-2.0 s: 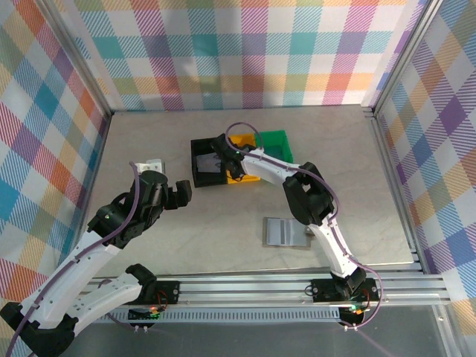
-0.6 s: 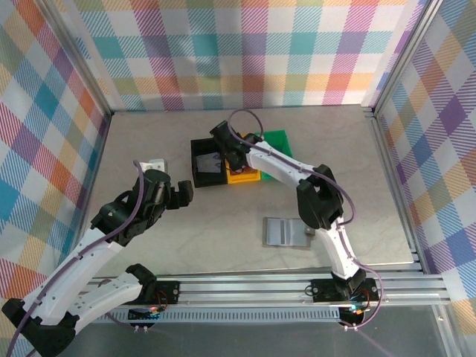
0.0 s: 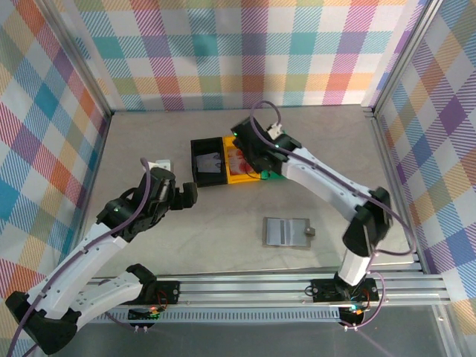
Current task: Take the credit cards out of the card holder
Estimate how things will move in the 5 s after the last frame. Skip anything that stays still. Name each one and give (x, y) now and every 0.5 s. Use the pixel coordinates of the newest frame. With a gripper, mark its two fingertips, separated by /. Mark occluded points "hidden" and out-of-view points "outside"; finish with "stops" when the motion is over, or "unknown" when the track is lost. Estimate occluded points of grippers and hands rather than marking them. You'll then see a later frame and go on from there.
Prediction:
grey card holder: (286, 232) (286, 232) (286, 232) (286, 232) (286, 232) (287, 232) (288, 231) (286, 231) (281, 231) (274, 231) (272, 232)
robot's left gripper: (160, 189)/(190, 187) (180, 204)/(209, 203) (183, 222)/(211, 220) (181, 226)/(209, 224) (186, 227)/(214, 226) (189, 228)/(217, 227) (192, 229)/(220, 229) (194, 230)/(222, 231) (197, 231)/(225, 232) (201, 235)/(228, 235) (221, 238)/(247, 236)
robot's right gripper: (244, 141)/(257, 158) (275, 210)/(294, 218) (266, 236)/(287, 240) (265, 239)/(285, 241) (268, 236)/(286, 237) (268, 236)/(284, 236) (272, 235)/(284, 235) (275, 234)/(283, 234) (268, 233)/(276, 234) (259, 232)/(266, 233) (260, 233)/(267, 234)

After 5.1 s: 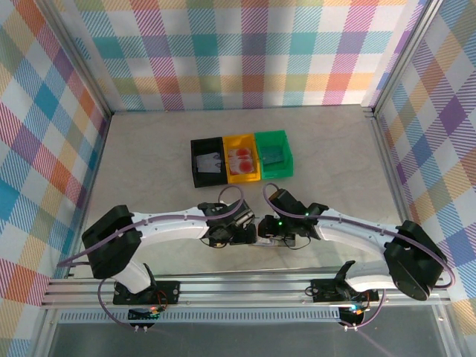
robot's left gripper: (223, 240)/(250, 238) (227, 242)/(253, 239) (227, 243)/(253, 239) (227, 244)/(252, 238) (227, 244)/(249, 240) (248, 245)/(260, 243) (249, 240)/(258, 239) (258, 229)/(259, 229) (257, 236)/(257, 236) (257, 242)/(257, 242) (259, 242)/(259, 242)

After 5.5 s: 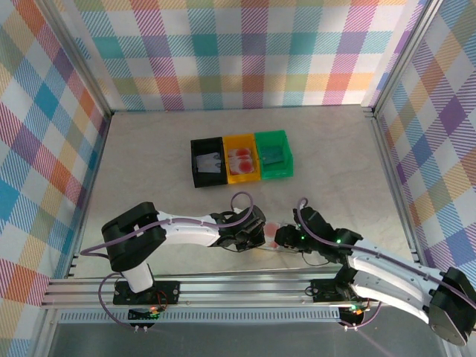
robot's right gripper: (276, 237)/(281, 239) (297, 246)/(306, 251) (291, 239)/(302, 244) (291, 235)/(297, 238) (287, 231)/(293, 233) (279, 226)/(284, 227) (289, 228)/(295, 230) (277, 228)/(282, 230) (281, 233)/(286, 235) (270, 230)/(275, 232) (267, 228)/(271, 230)

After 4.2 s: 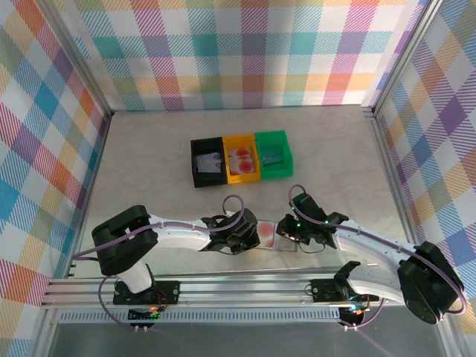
robot's right gripper: (278, 231)/(283, 233) (267, 229)/(272, 231) (269, 230)/(273, 232) (271, 233)/(275, 234) (270, 233)/(274, 234) (270, 233)/(272, 234) (272, 233)/(273, 233) (275, 234)/(275, 234) (277, 234)/(278, 234) stops

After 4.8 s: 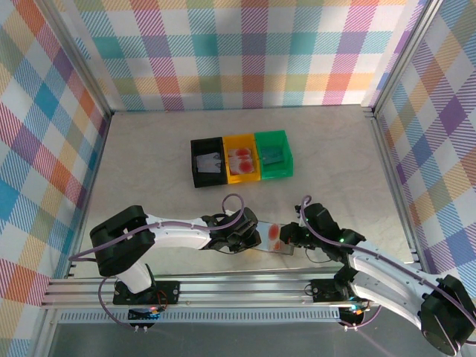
grey card holder: (271, 237) (266, 238) (261, 240) stops
white card with red circles: (274, 237) (273, 236) (271, 235) (269, 234) (265, 232) (262, 231) (261, 230) (259, 230) stops
robot's left gripper: (251, 243)/(256, 241) (245, 243)/(254, 239) (241, 243)/(254, 238) (241, 237)/(252, 231) (245, 234)/(255, 229) (250, 231)/(259, 226) (254, 229)/(260, 225) (253, 226)/(256, 224) (253, 223)/(254, 223) (253, 223)/(253, 223) (251, 219)/(251, 219)
robot's right gripper: (279, 234)/(280, 234) (280, 235)/(281, 235) (278, 233)/(278, 233) (275, 230)/(276, 230) (273, 229)/(273, 229) (270, 228)/(270, 228) (268, 227)/(268, 227) (267, 227)/(268, 227) (267, 227)/(267, 228) (267, 228)/(268, 228) (267, 232)/(272, 233)

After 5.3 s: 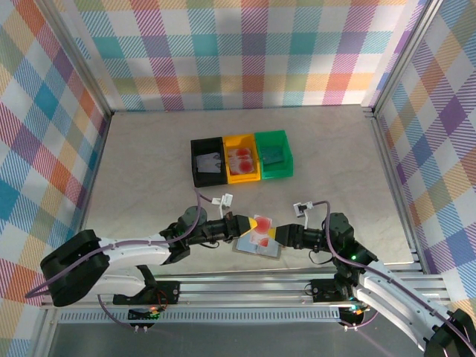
white card with red circles: (260, 231) (260, 237) (251, 250) (245, 257) (246, 257) (246, 257) (245, 239) (241, 191) (239, 159) stops
robot's left gripper: (256, 223)/(256, 223) (258, 228)/(258, 228) (249, 243)/(249, 243) (248, 249)/(248, 249) (251, 249)/(251, 249) (249, 250)/(249, 250) (233, 223)/(241, 234) (173, 197)/(201, 204) (157, 192)/(187, 193) stops
robot's right gripper: (268, 232)/(272, 232) (268, 233)/(273, 232) (266, 241)/(270, 238) (262, 248)/(262, 244) (258, 253)/(258, 250) (256, 255)/(256, 254) (258, 245)/(259, 245) (251, 188)/(252, 188) (247, 158)/(247, 158) (245, 152)/(246, 152) (244, 157)/(244, 157)

